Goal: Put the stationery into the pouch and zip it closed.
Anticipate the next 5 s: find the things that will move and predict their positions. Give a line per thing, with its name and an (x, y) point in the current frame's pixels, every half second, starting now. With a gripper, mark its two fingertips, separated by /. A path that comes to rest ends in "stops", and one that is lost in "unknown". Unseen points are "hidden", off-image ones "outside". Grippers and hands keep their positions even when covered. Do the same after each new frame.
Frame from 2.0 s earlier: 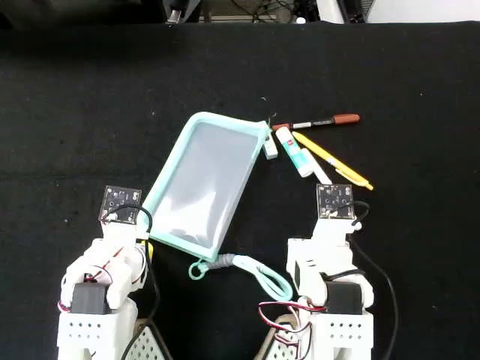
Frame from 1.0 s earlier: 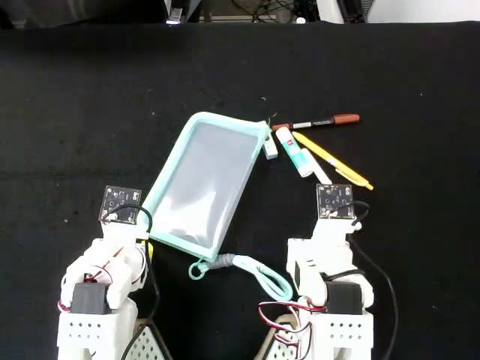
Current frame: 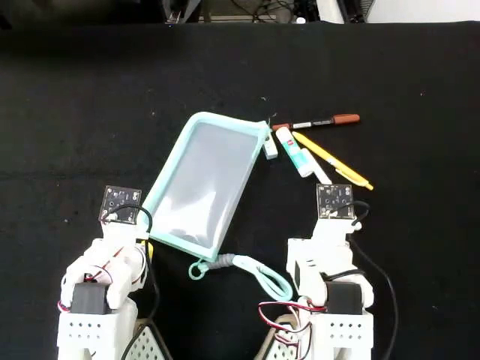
left gripper: (148, 250)/(140, 248) (154, 251)/(147, 249) (161, 253)/(154, 250) (145, 241)/(137, 240) (128, 230)/(121, 229) (112, 218)/(104, 219) stops
right gripper: (307, 241)/(315, 241) (307, 241)/(315, 241) (307, 241)/(315, 241) (299, 233)/(307, 232) (291, 224)/(299, 223) (283, 216)/(292, 214) (285, 232)/(307, 210) (259, 238)/(279, 214) (231, 255)/(246, 228) (219, 271)/(228, 248) (221, 259)/(226, 249)

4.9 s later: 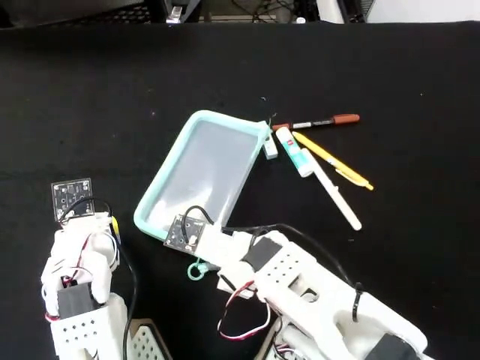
mint zipper pouch: (203, 184) (199, 159) (206, 153) (213, 147) stops
right gripper: (220, 265)/(224, 255) (227, 235)/(233, 225) (239, 233)/(246, 223) (251, 230)/(258, 220) (248, 233)/(264, 216) (248, 237)/(265, 218) (243, 237)/(260, 218) (245, 233)/(259, 218) (246, 230)/(257, 219) (246, 235)/(256, 224) (246, 234)/(254, 226)

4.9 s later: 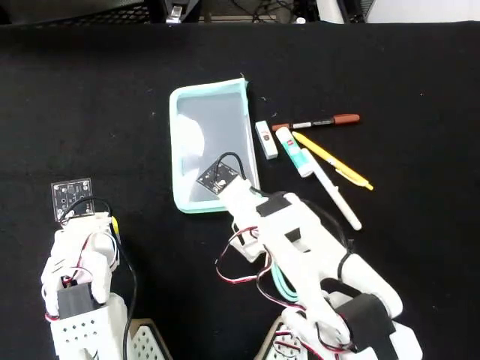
mint zipper pouch: (213, 147) (209, 148) (195, 136) (174, 127) (176, 143) (172, 160) (165, 175) (165, 177) (165, 177) (165, 171) (165, 171)
left gripper: (112, 218)/(104, 219) (112, 218)/(104, 219) (112, 176)/(92, 180) (117, 152)/(96, 156) (127, 158)/(107, 161) (113, 157)/(92, 158) (93, 153)/(71, 153) (113, 174)/(91, 168) (114, 158)/(92, 155) (143, 176)/(120, 167) (144, 176)/(122, 166)
right gripper: (247, 236)/(255, 227) (243, 230)/(251, 222) (215, 165)/(223, 157) (181, 134)/(189, 125) (176, 134)/(185, 125) (169, 154)/(177, 144) (160, 177)/(167, 167) stops

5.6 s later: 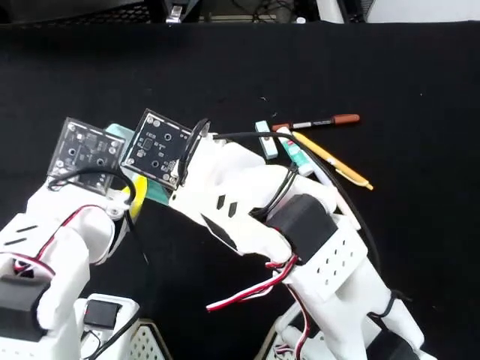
mint zipper pouch: (164, 171) (173, 167) (182, 163) (184, 176) (183, 184) (177, 181) (183, 180) (181, 180) (175, 179) (179, 181) (182, 184)
left gripper: (145, 175)/(124, 165) (123, 162)/(110, 156) (102, 148)/(96, 148) (126, 143)/(108, 140) (150, 152)/(125, 145) (149, 168)/(123, 159) (168, 177)/(144, 164) (167, 175)/(143, 163) (154, 187)/(125, 175) (162, 182)/(137, 171) (162, 178)/(144, 169)
right gripper: (162, 180)/(169, 170) (177, 168)/(184, 158) (192, 156)/(199, 146) (185, 174)/(192, 164) (181, 184)/(187, 175) stops

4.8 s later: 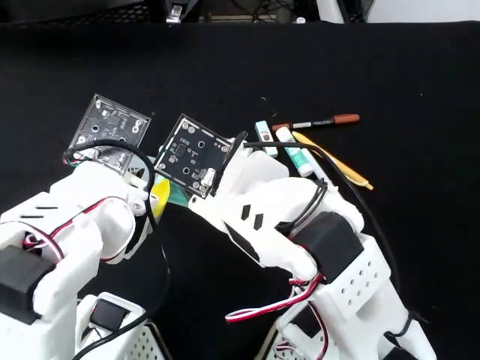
mint zipper pouch: (182, 182) (183, 186) (188, 188) (191, 188) (193, 189) (192, 185) (190, 180) (185, 176) (171, 177) (172, 172) (169, 165)
left gripper: (167, 179)/(144, 168) (155, 176)/(143, 170) (148, 170)/(143, 167) (146, 172)/(140, 169) (163, 194)/(159, 190) (161, 198)/(156, 194) (151, 197)/(147, 193) (142, 196)/(137, 192) (134, 192)/(130, 188) (138, 181)/(133, 177) (135, 174)/(129, 171)
right gripper: (181, 184)/(187, 175) (186, 189)/(192, 179) (206, 194)/(212, 184) (239, 201)/(247, 188) (241, 187)/(250, 176) (244, 175)/(253, 164) (249, 165)/(258, 153) (249, 159)/(258, 146) (233, 172)/(250, 149) (253, 173)/(297, 123) (286, 159)/(325, 139)

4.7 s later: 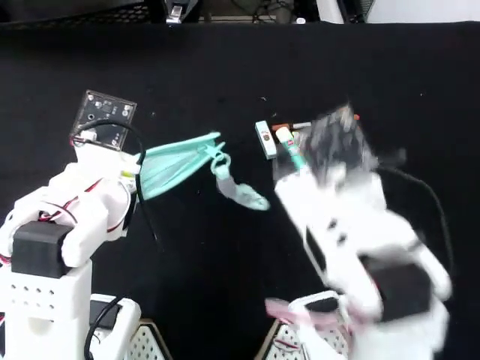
white and blue eraser: (266, 139) (266, 139) (266, 139) (266, 139) (266, 139) (266, 139) hidden (267, 142) (285, 165) (282, 221) (280, 225)
brown-capped marker: (316, 123) (316, 123) (316, 123) (316, 123) (319, 129) (316, 135) stops
left gripper: (135, 175)/(130, 173) (134, 173)/(129, 170) (134, 173)/(129, 170) (134, 173)/(129, 170) (135, 174)/(130, 171) (136, 170)/(131, 167) (137, 175)/(132, 172) (138, 185)/(133, 182) (139, 186)/(133, 183) (142, 186)/(136, 182) (141, 182)/(135, 179)
right gripper: (275, 157)/(318, 119) (291, 160)/(328, 149) (269, 142)/(302, 135) (258, 140)/(287, 131) (259, 142)/(281, 135) (259, 142)/(273, 138) (261, 148)/(274, 143) (261, 144)/(274, 140) (278, 165)/(291, 161) (275, 220)/(288, 216) (273, 226)/(286, 220)

